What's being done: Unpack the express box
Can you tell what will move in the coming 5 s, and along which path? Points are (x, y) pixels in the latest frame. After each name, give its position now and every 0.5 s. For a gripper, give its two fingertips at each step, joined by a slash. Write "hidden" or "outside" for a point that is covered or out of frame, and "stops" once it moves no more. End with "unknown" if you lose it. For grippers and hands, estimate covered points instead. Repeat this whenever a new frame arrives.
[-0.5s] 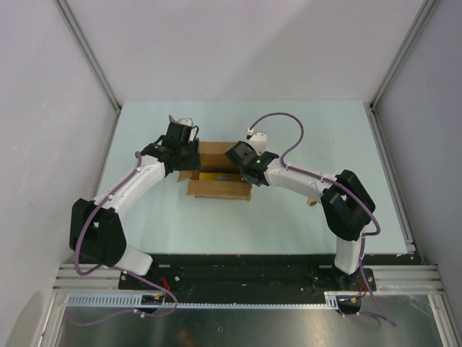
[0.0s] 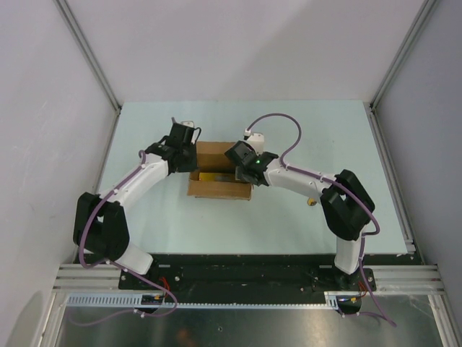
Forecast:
brown cardboard box: (219, 171) (222, 178) (226, 184) (229, 189) (230, 190) (232, 190) (232, 191) (232, 189) (231, 185) (230, 181) (223, 171)
long yellow package: (222, 177) (225, 180) (229, 184) (231, 188) hidden hidden hidden hidden hidden (231, 173) (242, 157)
robot's left gripper: (193, 168)/(193, 168) (196, 162)/(196, 162) (202, 155)/(202, 155) (210, 161)/(210, 161) (212, 165)/(212, 166) (215, 167)/(216, 167) (216, 167)/(216, 168) (215, 167)/(215, 168) (213, 161)/(213, 161) (212, 163)/(212, 163) (203, 162)/(204, 162)
robot's right gripper: (243, 173)/(253, 174) (238, 161)/(256, 160) (229, 169)/(238, 164) (222, 187)/(230, 181) (227, 197)/(241, 187) (233, 196)/(241, 191) (231, 199)/(241, 192) (234, 197)/(238, 194) (234, 188)/(238, 185) (232, 174)/(236, 172) (230, 144)/(235, 143)

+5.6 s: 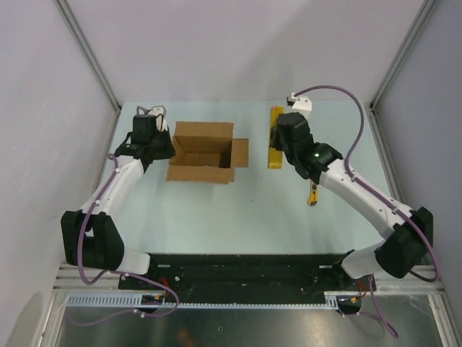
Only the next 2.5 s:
brown cardboard box: (204, 153) (203, 163) stops
long yellow package: (276, 137) (278, 176) (279, 184) stops
robot's left gripper: (172, 150)/(173, 150) (171, 157)/(176, 156) (168, 156)/(176, 155) (143, 151)/(169, 149) (141, 173)/(167, 171) (137, 177)/(164, 174)
robot's right gripper: (276, 133)/(281, 134) (278, 177)/(285, 177) (273, 176)/(290, 177) (285, 156)/(310, 163) (319, 156)/(344, 170) (344, 169)/(367, 186)

